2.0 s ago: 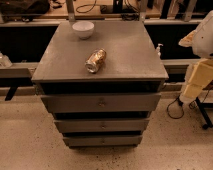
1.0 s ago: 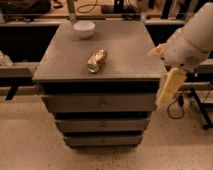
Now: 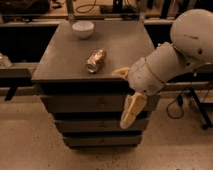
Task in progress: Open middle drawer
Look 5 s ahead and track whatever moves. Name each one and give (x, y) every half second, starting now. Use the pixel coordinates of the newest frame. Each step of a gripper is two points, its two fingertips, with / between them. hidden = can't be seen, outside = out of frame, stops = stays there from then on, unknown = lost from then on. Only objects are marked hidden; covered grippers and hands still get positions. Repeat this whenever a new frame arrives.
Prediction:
robot gripper: (112, 74)/(123, 126) (111, 84)/(122, 135) (114, 91)/(121, 141) (111, 91)/(119, 140) (106, 100)/(115, 147) (104, 110)/(111, 153) (106, 114)/(110, 154) (113, 116)/(118, 154) (120, 118)/(126, 154) (124, 115)/(128, 150) (127, 113)/(131, 147)

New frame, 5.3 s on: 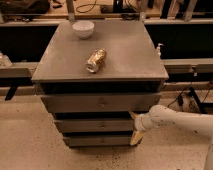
gray drawer with round knob: (102, 125) (102, 125) (102, 126) (102, 127) (102, 130) (102, 131) (102, 131) (102, 131) (102, 132) (102, 135) (102, 137)
robot gripper: (129, 112)/(132, 144) (129, 114)/(130, 138) (128, 116)/(128, 135) (126, 120)/(126, 137) (123, 127)/(126, 145) (121, 125)/(126, 149) (120, 124)/(128, 153) (121, 125)/(129, 155) (121, 131)/(125, 154) (122, 138)/(126, 155) (122, 142)/(132, 162)

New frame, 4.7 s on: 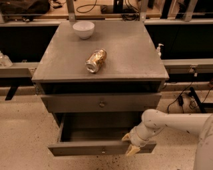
robot gripper: (122, 140)/(127, 155) (122, 139)/(133, 163) (122, 131)/(135, 165) (122, 125)/(134, 159) (123, 117)/(135, 152) (123, 119)/(132, 149) (123, 127)/(126, 140) (122, 131)/(123, 133) (117, 131)/(118, 133) (113, 133)/(114, 135) (111, 138)/(112, 140)

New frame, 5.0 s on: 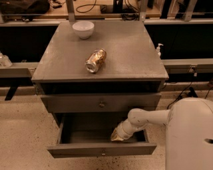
gray drawer with round knob: (102, 137) (102, 137) (102, 139) (102, 141) stops
robot gripper: (111, 138)/(112, 140) (110, 140)/(111, 142) (110, 144)/(111, 146) (110, 147)/(111, 149) (109, 148)/(110, 150) (109, 149)/(110, 151) stops

